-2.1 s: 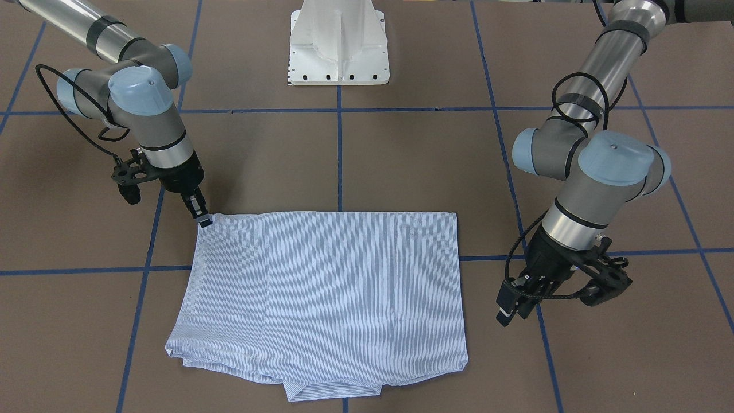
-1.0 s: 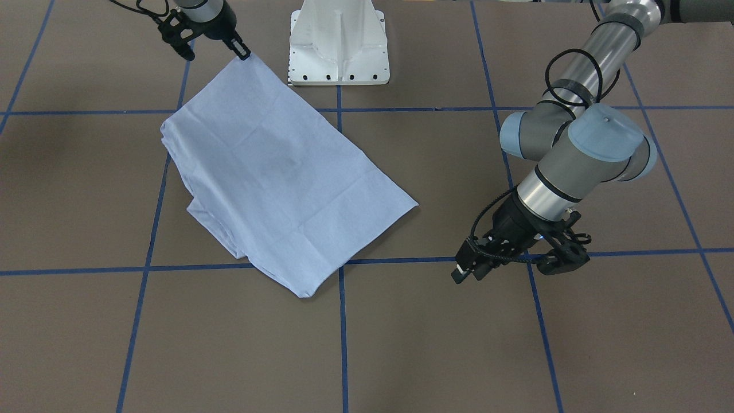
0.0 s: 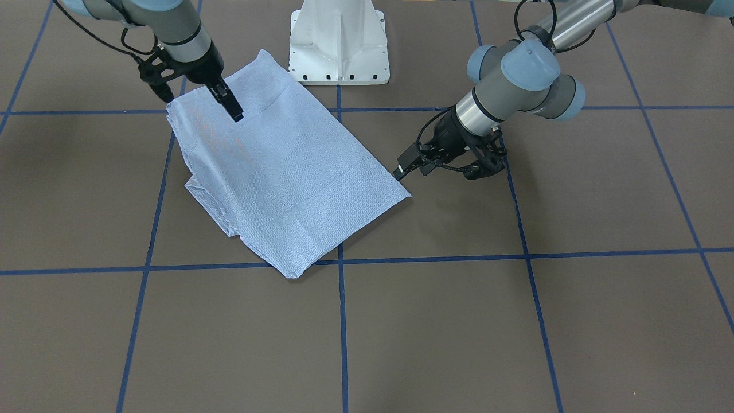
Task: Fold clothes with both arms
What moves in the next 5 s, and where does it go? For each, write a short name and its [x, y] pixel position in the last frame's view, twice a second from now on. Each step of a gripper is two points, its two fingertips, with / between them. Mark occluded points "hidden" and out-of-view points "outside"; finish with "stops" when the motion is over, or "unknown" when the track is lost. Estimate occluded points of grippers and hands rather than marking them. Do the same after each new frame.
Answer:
light blue striped shirt: [283, 168] [283, 168] [283, 168] [283, 168] [283, 168] [284, 168] [303, 196] [321, 223] [330, 236] stops
robot's left gripper: [421, 175]/[396, 178] [410, 171]/[388, 176] [405, 180]/[388, 184] [405, 187]/[389, 192] [405, 193]/[392, 197] [406, 201]/[401, 202] [426, 243]/[425, 243] [426, 325]/[425, 325] [435, 343]/[407, 348] [442, 310]/[412, 312] [453, 294]/[424, 296]
robot's right gripper: [240, 116]/[220, 91] [208, 179]/[185, 155] [200, 201]/[175, 176] [197, 213]/[172, 187] [200, 220]/[175, 193] [206, 225]/[181, 198] [206, 226]/[181, 199] [212, 222]/[187, 195] [253, 195]/[228, 172] [283, 166]/[262, 144] [289, 147]/[270, 126]

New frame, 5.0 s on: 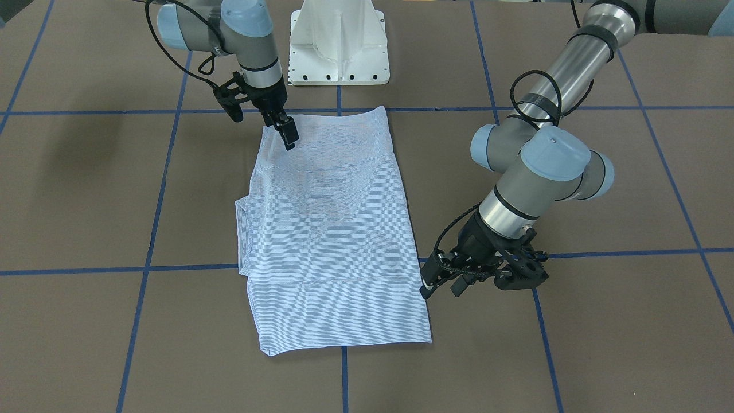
robot's left gripper: [453, 294]/[424, 296] [452, 293]/[424, 296] [449, 292]/[421, 294] [448, 291]/[420, 294] [448, 290]/[419, 293] [446, 290]/[418, 293] [444, 290]/[415, 292] [436, 263]/[410, 265] [424, 174]/[404, 173] [404, 130]/[388, 131] [393, 120]/[381, 120]
robot's right gripper: [289, 148]/[271, 126] [277, 136]/[261, 115] [283, 135]/[270, 115] [283, 136]/[269, 116] [280, 139]/[266, 119] [276, 139]/[267, 124] [272, 133]/[271, 131] [273, 127]/[272, 127] [274, 114]/[274, 113] stops

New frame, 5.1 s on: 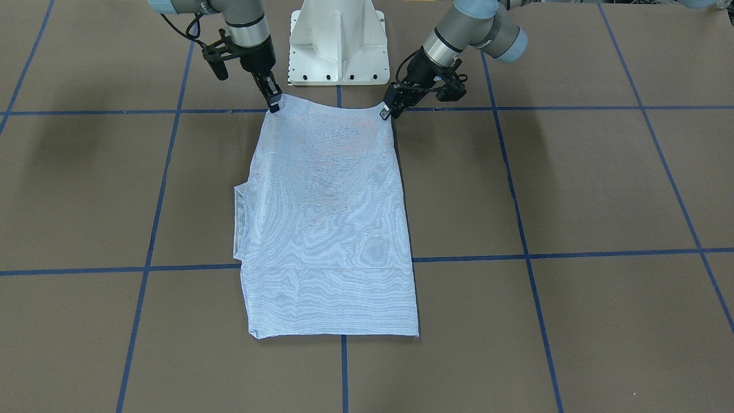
light blue striped shirt: [328, 225] [328, 225] [328, 221] [329, 216] [329, 223] [330, 248] [335, 270] [338, 283] [338, 290] stops
robot's left gripper: [392, 119]/[381, 120] [386, 118]/[383, 119] [381, 105]/[381, 105] [385, 94]/[385, 94] [389, 148]/[389, 148] [401, 199]/[401, 199] [406, 259]/[406, 259] [421, 300]/[421, 300] [445, 328]/[428, 337] [456, 335]/[432, 346] [471, 313]/[445, 317]
robot's right gripper: [275, 111]/[274, 111] [275, 111]/[275, 110] [274, 108]/[274, 107] [265, 108]/[264, 107] [255, 170]/[255, 170] [264, 231]/[263, 230] [272, 280]/[271, 279] [275, 315]/[272, 309] [265, 351]/[247, 319] [249, 366]/[223, 327] [184, 362]/[151, 332]

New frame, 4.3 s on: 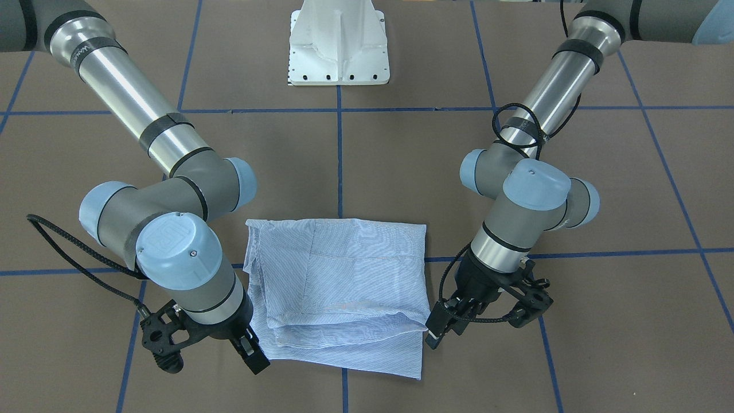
robot's left gripper: [455, 333]/[431, 345] [458, 327]/[433, 336] [508, 300]/[481, 299] [608, 284]/[568, 271] [727, 270]/[677, 254] outside outside outside outside stops
robot's right gripper: [259, 361]/[236, 322] [217, 367]/[187, 333] [126, 356]/[89, 332] [9, 339]/outside outside outside outside outside outside stops

